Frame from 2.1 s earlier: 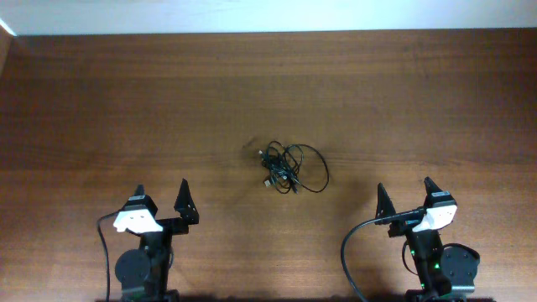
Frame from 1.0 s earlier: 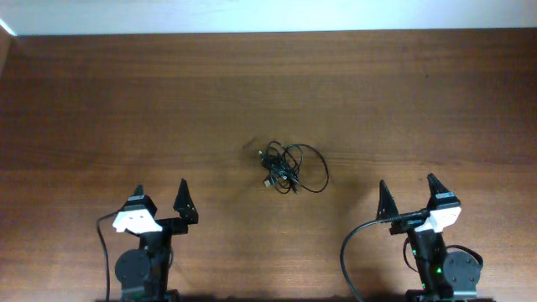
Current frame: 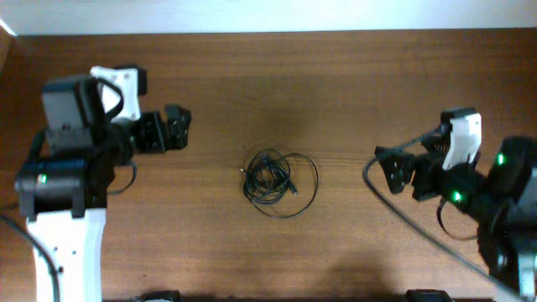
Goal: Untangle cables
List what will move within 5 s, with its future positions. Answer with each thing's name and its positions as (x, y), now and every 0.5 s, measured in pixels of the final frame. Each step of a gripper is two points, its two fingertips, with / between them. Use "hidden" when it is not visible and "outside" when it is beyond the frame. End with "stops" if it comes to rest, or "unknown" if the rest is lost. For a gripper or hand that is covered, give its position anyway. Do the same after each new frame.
black cable one: (272, 180) (272, 179) (272, 178) (278, 151) (285, 116) (263, 139) (249, 159) (267, 148) (345, 103) (156, 138) (167, 150)
black cable two: (277, 183) (277, 182) (278, 181) (281, 154) (285, 117) (262, 142) (247, 163) (267, 151) (348, 108) (160, 150) (170, 162)
black cable three: (268, 180) (268, 179) (268, 177) (275, 153) (284, 121) (265, 144) (251, 163) (272, 151) (354, 110) (159, 144) (167, 153)
robot's left gripper: (144, 118)/(190, 115) (248, 144)/(269, 155) (274, 176)/(274, 176) (288, 84)/(288, 84) (292, 66)/(292, 66) (261, 27)/(261, 27) (258, 27)/(258, 27) (258, 28)/(258, 28) (154, 35)/(154, 35) (138, 41)/(138, 41) (284, 58)/(284, 58)
robot's right gripper: (378, 148)/(420, 138) (356, 140)/(388, 141) (356, 142)/(388, 143) (356, 123)/(383, 126) (301, 112)/(319, 123) (296, 115)/(314, 124) (256, 141)/(277, 142) (263, 149)/(268, 150) (375, 83)/(375, 83) (451, 100)/(451, 100) (440, 102)/(440, 102)

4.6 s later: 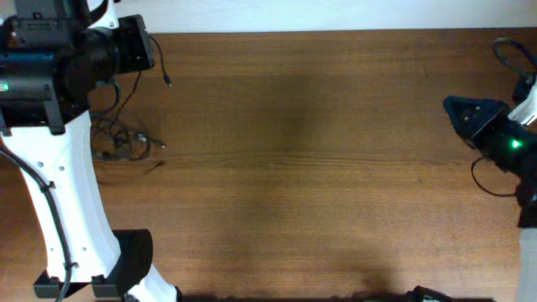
black cable one: (117, 137) (174, 152) (202, 159) (195, 159) (195, 159) (197, 152) (204, 122) (227, 106) (251, 90) (274, 89) (255, 112)
black cable two: (120, 147) (177, 165) (205, 174) (197, 174) (197, 174) (198, 168) (201, 139) (231, 128) (261, 118) (286, 116) (272, 129)
black cable three: (119, 143) (175, 155) (201, 162) (192, 163) (193, 163) (194, 156) (200, 126) (225, 109) (251, 92) (276, 90) (258, 110)
robot's left gripper: (144, 41)/(144, 41) (296, 63)/(297, 63) (202, 60)/(252, 69) (168, 134)/(191, 129) (185, 159)/(208, 153) (190, 159)/(208, 154) (208, 115)/(209, 115) (256, 58)/(256, 58) (250, 65)/(250, 64) (263, 77)/(263, 77) (254, 106)/(254, 106)
robot's right gripper: (445, 101)/(445, 101) (440, 102)/(440, 102) (437, 106)/(439, 108) (433, 106)/(436, 110) (431, 107)/(434, 110) (429, 109)/(434, 113) (408, 110)/(412, 114) (317, 108)/(322, 108) (243, 109)/(258, 106) (261, 92)/(280, 94) (278, 107)/(294, 111)

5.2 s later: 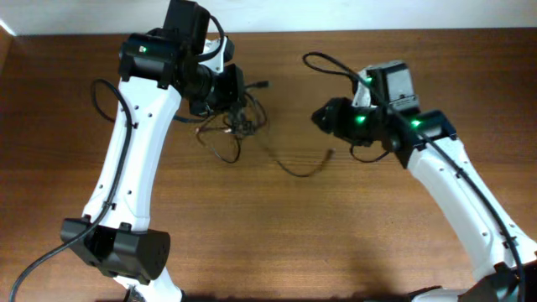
black cable one: (235, 124) (250, 118) (272, 103) (277, 115) (278, 142) (273, 147) (272, 147) (274, 133) (292, 113) (266, 138) (261, 153)
black cable two: (256, 135) (266, 131) (282, 125) (289, 141) (295, 164) (294, 168) (294, 168) (294, 154) (295, 139) (267, 146) (261, 155)
black cable three: (237, 120) (255, 112) (274, 100) (275, 115) (273, 144) (272, 151) (271, 152) (270, 137) (294, 122) (267, 149) (257, 161)
robot's left gripper: (245, 104)/(245, 104) (250, 93)/(250, 93) (256, 103)/(260, 99) (237, 109)/(267, 100) (245, 93)/(259, 90) (232, 126)/(251, 124) (232, 144)/(247, 145) (246, 116)/(246, 116) (273, 33)/(273, 33) (265, 25)/(265, 25) (164, 16)/(164, 16)
robot's right gripper: (313, 117)/(329, 124) (257, 131)/(273, 128) (277, 99)/(277, 99) (280, 103)/(280, 103) (282, 108)/(293, 110) (338, 112)/(366, 122) (337, 113)/(366, 122) (331, 114)/(359, 122) (292, 108)/(319, 110) (288, 81)/(306, 82) (359, 69)/(359, 69)

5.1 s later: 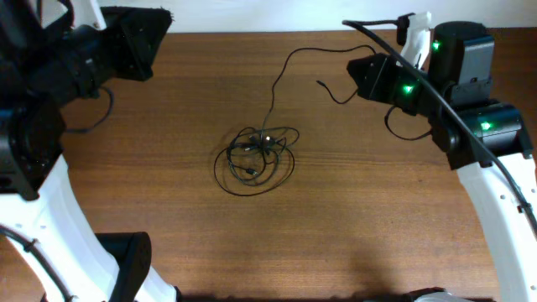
black cable one: (260, 156) (323, 170) (336, 174) (335, 175) (308, 153) (267, 117) (258, 114) (249, 107) (218, 91) (163, 71) (155, 68)
black cable two: (259, 157) (323, 173) (336, 177) (335, 178) (310, 157) (272, 123) (263, 128) (253, 139) (266, 136) (284, 130) (285, 138)
black cable three: (255, 163) (317, 177) (330, 180) (329, 181) (303, 162) (264, 130) (255, 133) (246, 139) (263, 143) (284, 151) (286, 159)
robot's left gripper: (172, 18)/(172, 18) (263, 65)/(280, 73) (328, 115)/(333, 126) (369, 162)/(359, 183) (329, 111)/(329, 111) (268, 51)/(268, 51) (270, 49)/(270, 49) (242, 38)/(242, 38) (232, 28)/(232, 28) (74, 18)/(74, 18) (117, 9)/(117, 9)
robot's right gripper: (350, 66)/(350, 66) (398, 12)/(398, 12) (391, 8)/(391, 8) (389, 13)/(390, 13) (391, 39)/(391, 39) (340, 66)/(371, 73) (289, 108)/(323, 104) (263, 128)/(295, 117) (302, 133)/(303, 133) (377, 151)/(377, 151) (373, 145)/(385, 150)

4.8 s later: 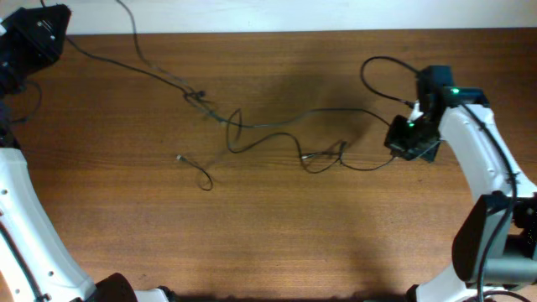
black cable one: (155, 71) (155, 63) (155, 54) (120, 92) (77, 142) (34, 191) stops
black cable two: (289, 131) (278, 150) (267, 168) (264, 172) (264, 172) (264, 172) (264, 172) (264, 172) (263, 148) (262, 118) (220, 95)
black cable three: (289, 154) (282, 166) (274, 179) (273, 182) (273, 182) (273, 182) (273, 182) (273, 182) (277, 176) (282, 168) (284, 163)
robot's left gripper: (67, 12)/(67, 12) outside outside outside outside outside (95, 64)/(137, 41) (265, 133)/(283, 157) (277, 158)/(277, 158) (273, 42)/(273, 42) outside
robot's right gripper: (391, 153)/(391, 153) (301, 107)/(324, 100) (247, 123)/(271, 124) (284, 119)/(309, 123) (286, 124)/(311, 127) (288, 125)/(313, 127) (366, 98)/(394, 107) (378, 104)/(407, 114) (378, 106)/(407, 117) (375, 109)/(404, 119) (374, 112)/(403, 121)

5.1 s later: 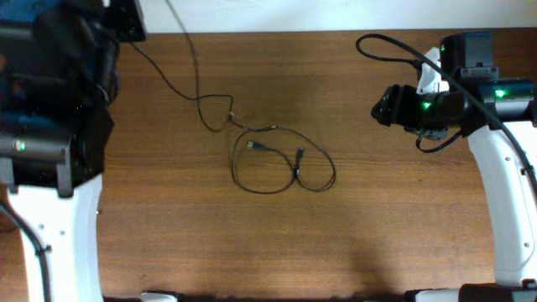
black cable two: (200, 92) (101, 109) (101, 94) (139, 89) (178, 84) (174, 93) (87, 78) (62, 102) (66, 126) (76, 122) (92, 124)
black cable three: (284, 163) (248, 156) (227, 156) (231, 161) (234, 165) (253, 164) (307, 159) (324, 158) (325, 160) (319, 166) (301, 174)
robot's left gripper: outside outside outside outside outside outside outside outside outside (27, 99)/(64, 73) (124, 60)/(171, 56)
robot's right gripper: (374, 112)/(403, 121) (374, 116)/(403, 125) (371, 110)/(400, 120) (367, 113)/(395, 122) (225, 112)/(250, 124) (243, 164)/(243, 164) (334, 112)/(334, 112) (339, 122)/(339, 122) (339, 123)/(339, 123) (340, 124)/(342, 124) (342, 116)/(363, 121)

